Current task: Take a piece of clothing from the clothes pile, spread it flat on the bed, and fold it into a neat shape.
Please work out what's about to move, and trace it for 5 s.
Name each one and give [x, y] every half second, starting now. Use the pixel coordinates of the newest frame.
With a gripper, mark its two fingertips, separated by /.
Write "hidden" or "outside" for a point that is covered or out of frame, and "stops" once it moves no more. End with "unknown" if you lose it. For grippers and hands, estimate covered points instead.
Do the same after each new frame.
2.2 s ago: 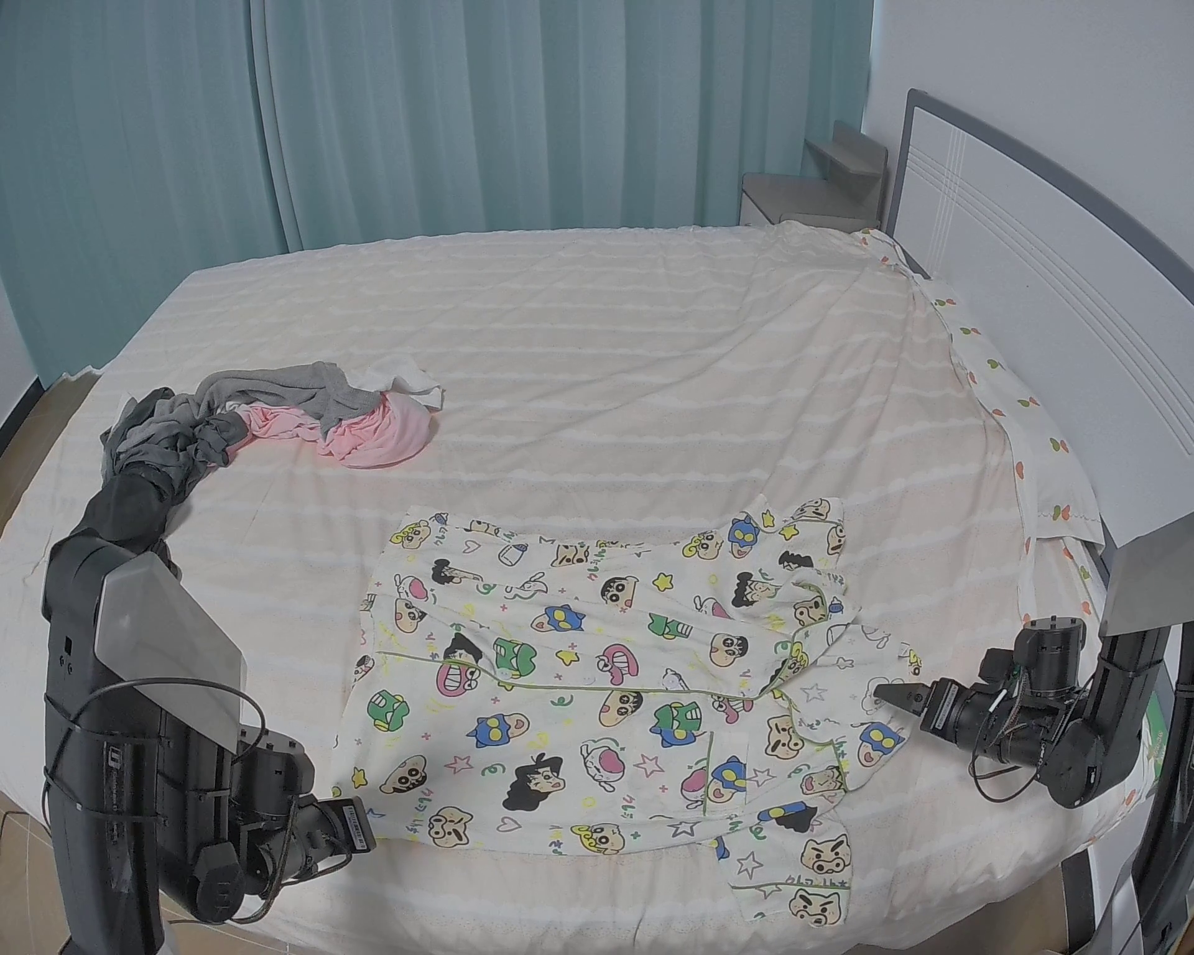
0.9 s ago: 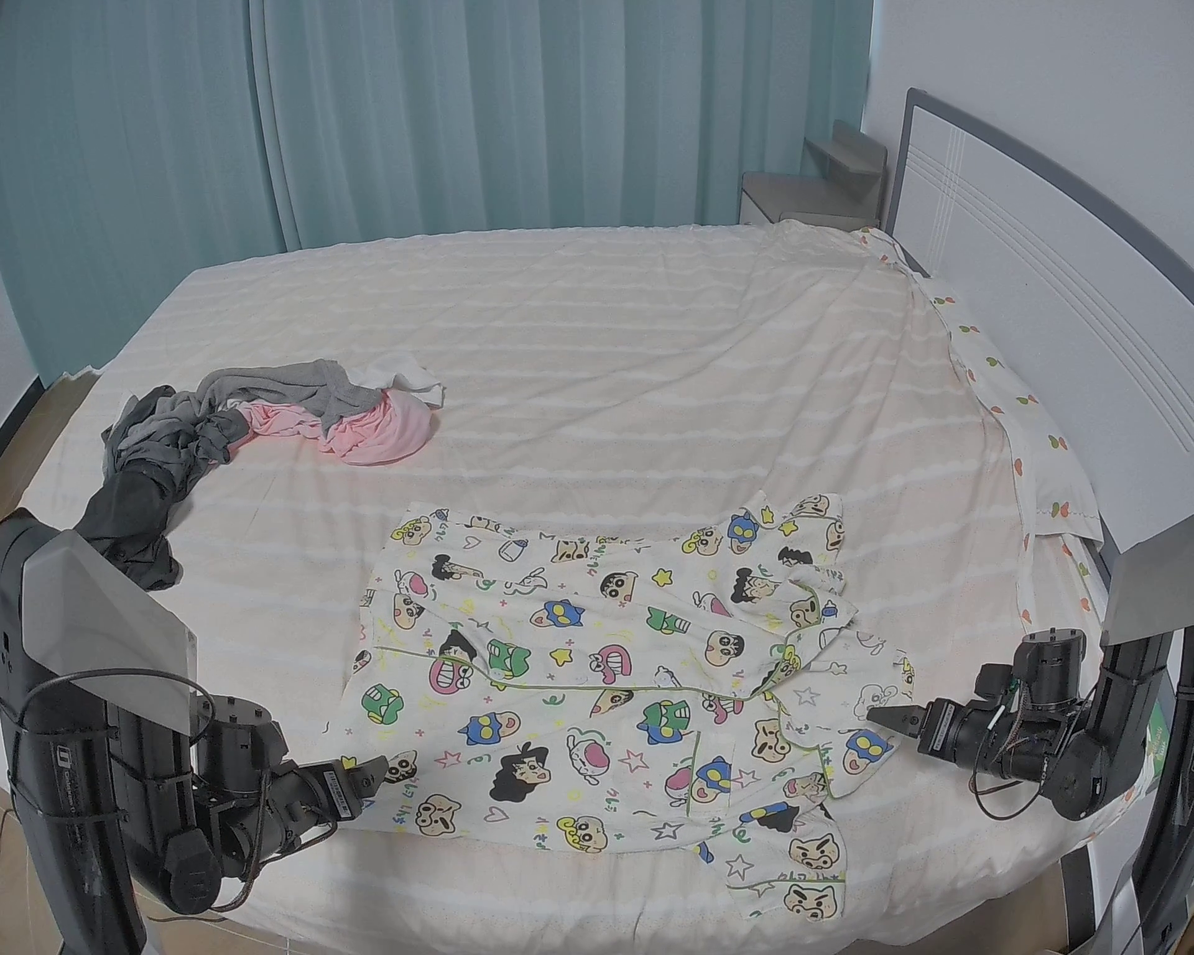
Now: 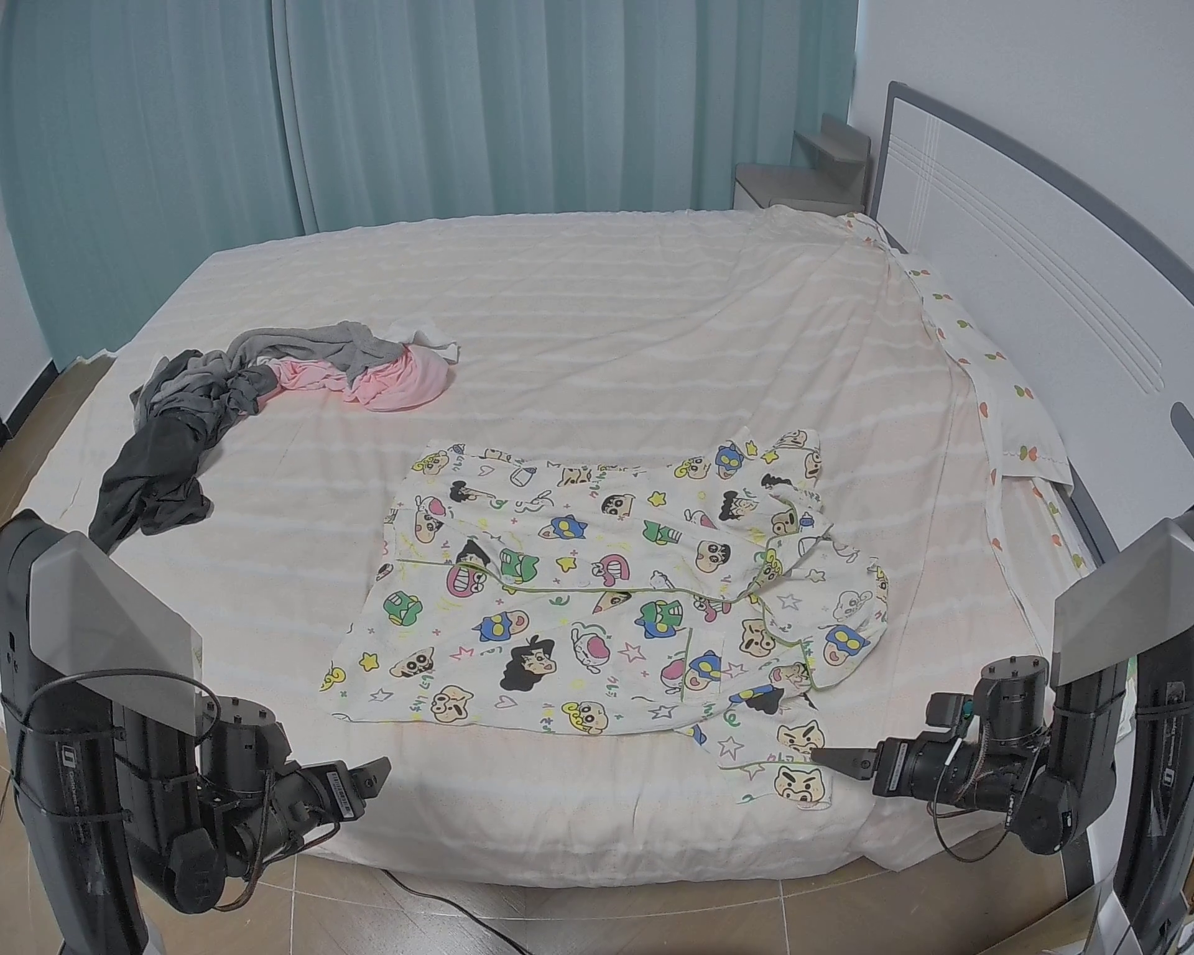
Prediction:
white cartoon-print pajama shirt: [614, 595] [614, 591] [615, 591] [616, 591] [618, 596] [619, 602] [619, 604] [619, 611] [621, 651] [622, 678] [623, 683]
robot's left gripper: [304, 776]/[381, 763] [304, 775]/[381, 762] [303, 775]/[380, 762] [303, 775]/[380, 762] [303, 775]/[380, 761] [303, 775]/[380, 762] [305, 760]/[379, 738] [305, 739]/[377, 710] stops
robot's right gripper: [809, 746]/[864, 747] [770, 758]/[827, 753] [793, 754]/[796, 754] [806, 759]/[809, 758] [813, 785]/[816, 785] [796, 822]/[834, 814] [836, 720]/[885, 724] [854, 604]/[899, 627] [860, 497]/[894, 539] [860, 562]/[896, 599] [846, 620]/[886, 650]

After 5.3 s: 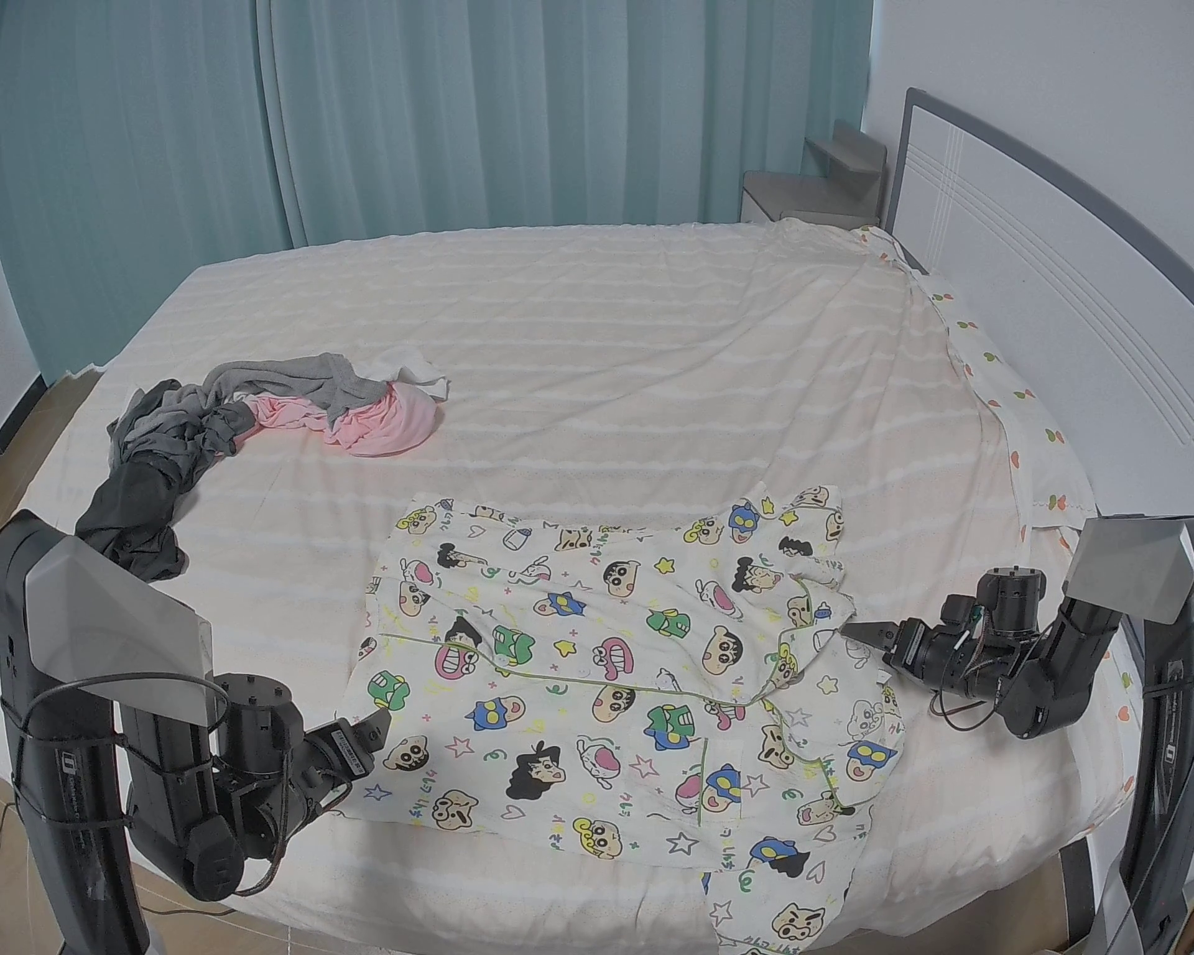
white cartoon-print pajama shirt: [623, 686] [623, 686] [623, 686] [625, 685] [629, 683] [636, 683] [636, 685] [636, 685] [636, 685] [636, 685] [632, 630]
robot's left gripper: [307, 742]/[380, 713] [307, 742]/[380, 713] [308, 742]/[380, 713] [308, 741]/[381, 713] [308, 742]/[380, 713] [308, 740]/[380, 711] [306, 738]/[379, 709] [308, 740]/[380, 711] [322, 743]/[393, 710] [343, 752]/[414, 718] [351, 767]/[420, 731]
robot's right gripper: [842, 625]/[881, 652] [841, 629]/[877, 658] [844, 627]/[872, 660] [873, 634]/[875, 635] [904, 600]/[905, 602] [914, 614]/[915, 615] [916, 633]/[920, 637] [913, 607]/[947, 645] [932, 626]/[966, 663] [915, 689]/[951, 718] [904, 713]/[942, 739]

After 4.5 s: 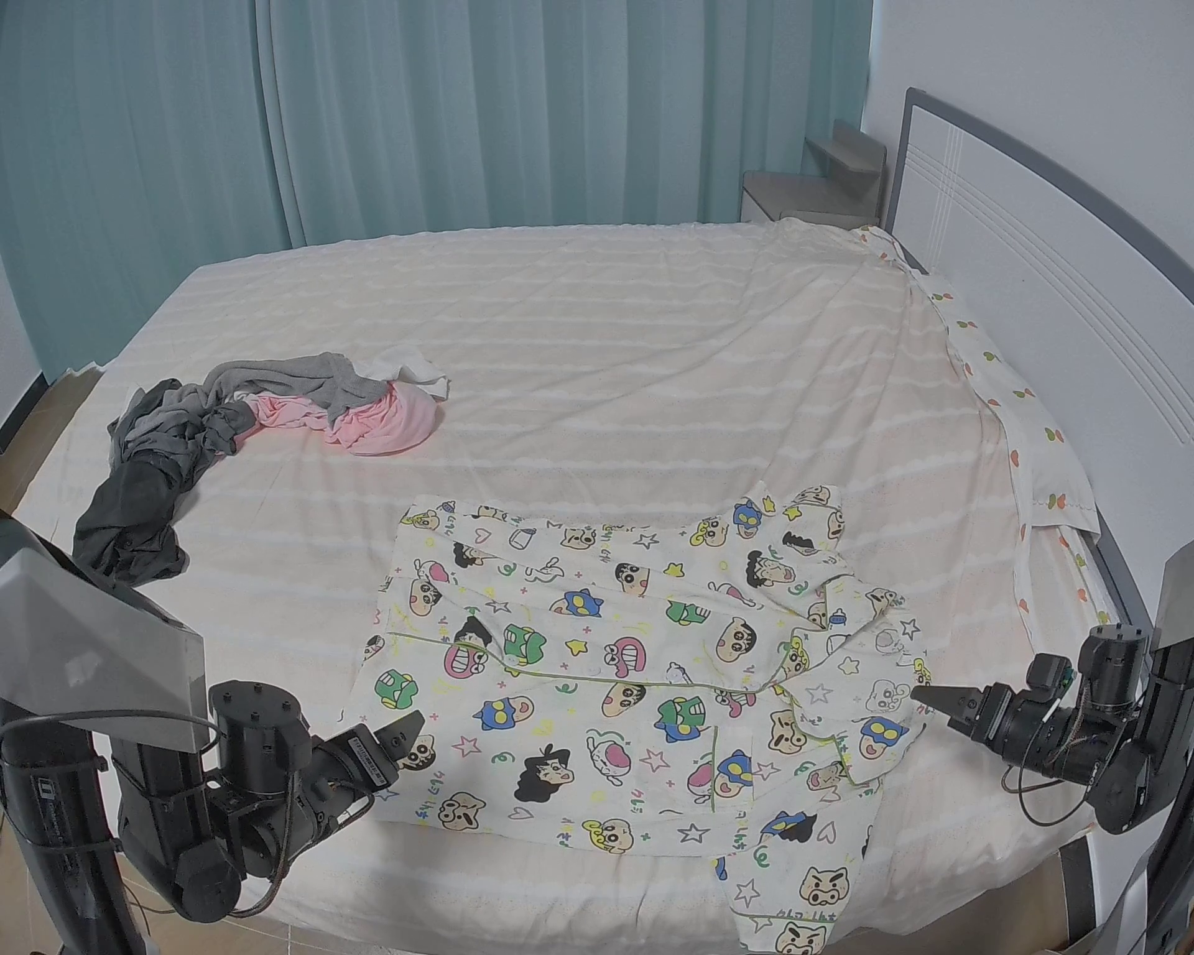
white cartoon-print pajama shirt: [636, 685] [632, 630] [629, 588] stops
robot's left gripper: [343, 752]/[414, 718] [351, 767]/[420, 731] [349, 767]/[414, 726] [348, 765]/[412, 723] [349, 765]/[413, 723] [349, 765]/[413, 724] [349, 766]/[414, 725] [340, 755]/[401, 711] [329, 721]/[384, 672] [346, 696]/[399, 647] [357, 691]/[407, 646]
robot's right gripper: [915, 689]/[951, 718] [904, 713]/[942, 739] [852, 728]/[898, 742] [806, 732]/[854, 746] [784, 761]/[834, 773] [759, 762]/[808, 776] [768, 767]/[781, 770] [788, 761]/[790, 762] stops

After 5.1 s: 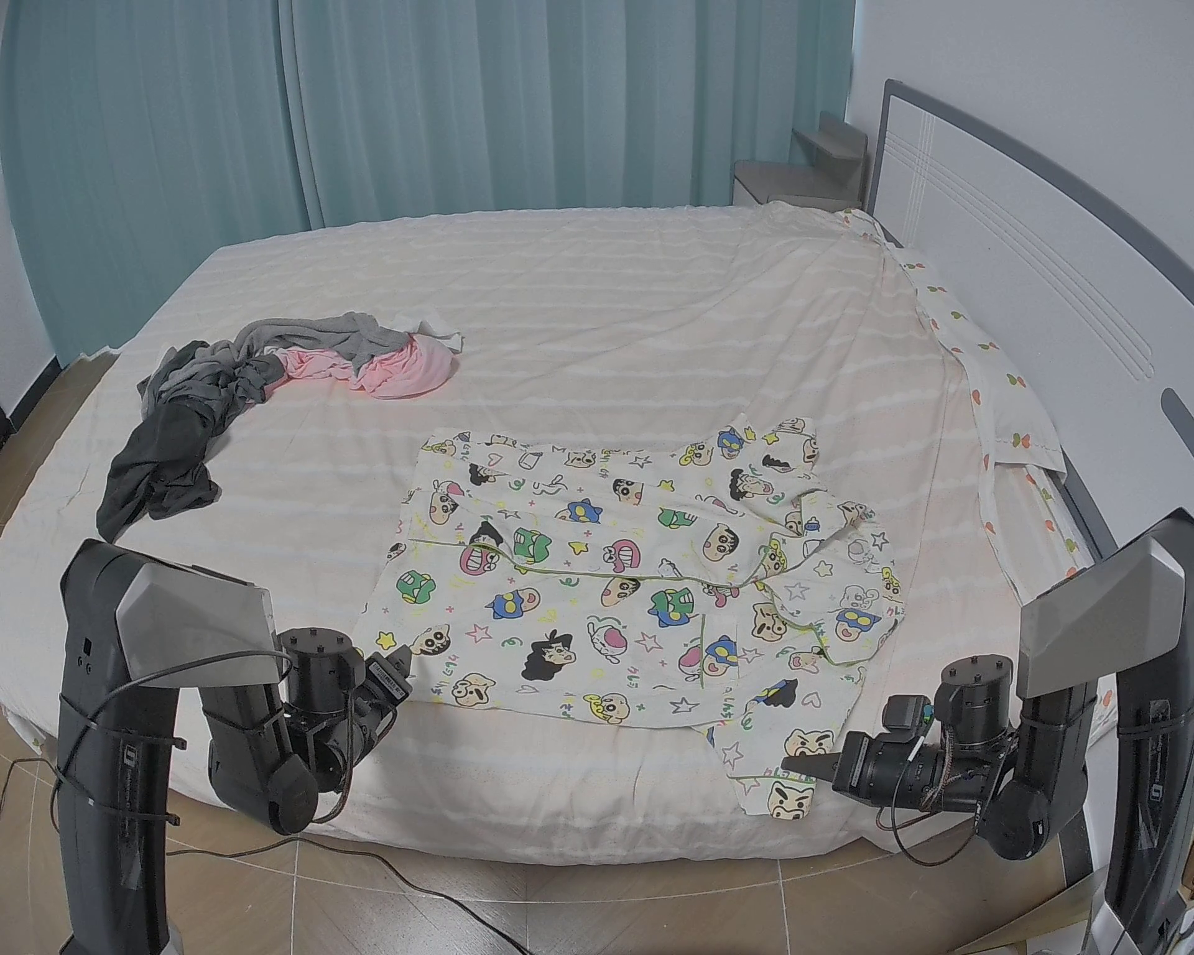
white cartoon-print pajama shirt: [629, 584] [629, 585] [629, 586] [631, 593] [631, 595] [631, 595] [631, 595] [631, 595] [627, 599] [623, 608] [621, 623]
robot's left gripper: [364, 684]/[398, 653] [376, 679]/[379, 676] [358, 691]/[361, 688] [350, 709]/[353, 707] [339, 708]/[363, 691] [333, 690]/[396, 652] [351, 688]/[409, 655] [377, 688]/[380, 686] [366, 697]/[369, 695] [357, 714]/[360, 712] [348, 743]/[351, 741]
robot's right gripper: [784, 754]/[787, 755] [786, 754]/[789, 755] [803, 773]/[806, 774] [816, 800]/[818, 801] [817, 798]/[819, 799] [817, 792]/[819, 792] [816, 791]/[818, 792] [820, 790]/[822, 791] [828, 784]/[830, 784] [834, 805]/[837, 806] [840, 815]/[842, 815]

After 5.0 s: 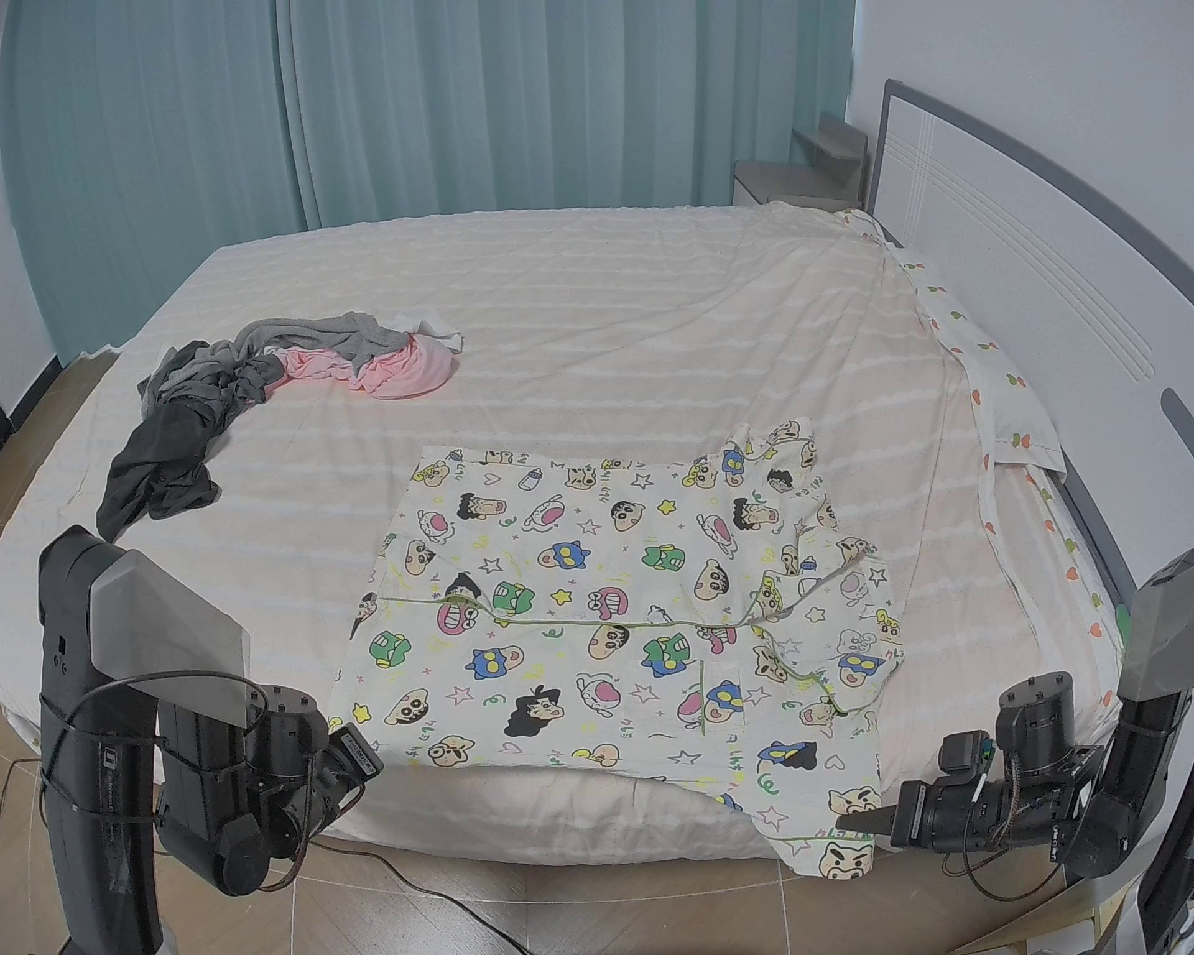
white cartoon-print pajama shirt: [621, 623] [623, 612] [629, 595] [630, 583] stops
robot's left gripper: [348, 743]/[351, 741] [362, 697]/[365, 695] [389, 644]/[392, 642] [386, 601]/[389, 598] [391, 588]/[394, 585] [375, 597]/[417, 561] [354, 582]/[410, 532] [332, 532]/[388, 478] [310, 616]/[350, 544] [317, 649]/[331, 571] [326, 711]/[346, 638]
robot's right gripper: [840, 815]/[842, 815] [844, 736]/[846, 737] [833, 668]/[835, 669] [830, 618]/[832, 619] [836, 613]/[838, 614] [825, 595]/[839, 604] [854, 565]/[888, 594] [881, 543]/[902, 594] [842, 555]/[858, 618] [801, 601]/[826, 661] [795, 603]/[824, 658]

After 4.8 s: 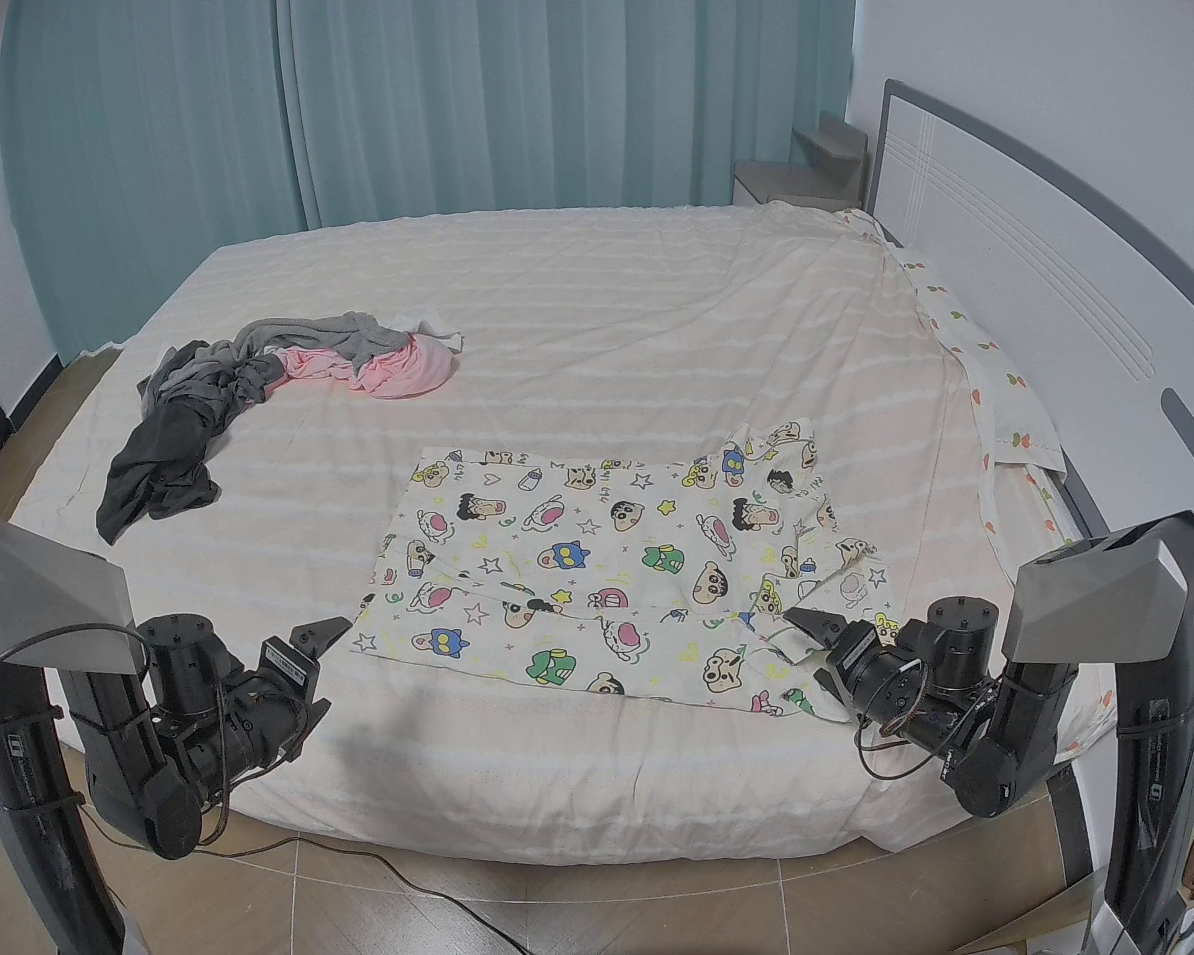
robot's left gripper: [324, 702]/[344, 628] [327, 716]/[348, 644] [327, 718]/[348, 646] stops
robot's right gripper: [791, 606]/[818, 664] [802, 593]/[835, 646] [801, 579]/[833, 633] [798, 581]/[834, 629] [817, 550]/[853, 602] [800, 568]/[840, 615] [798, 584]/[840, 632] [813, 592]/[825, 606] [830, 600]/[832, 602] [834, 618]/[836, 620] [821, 612]/[823, 614]

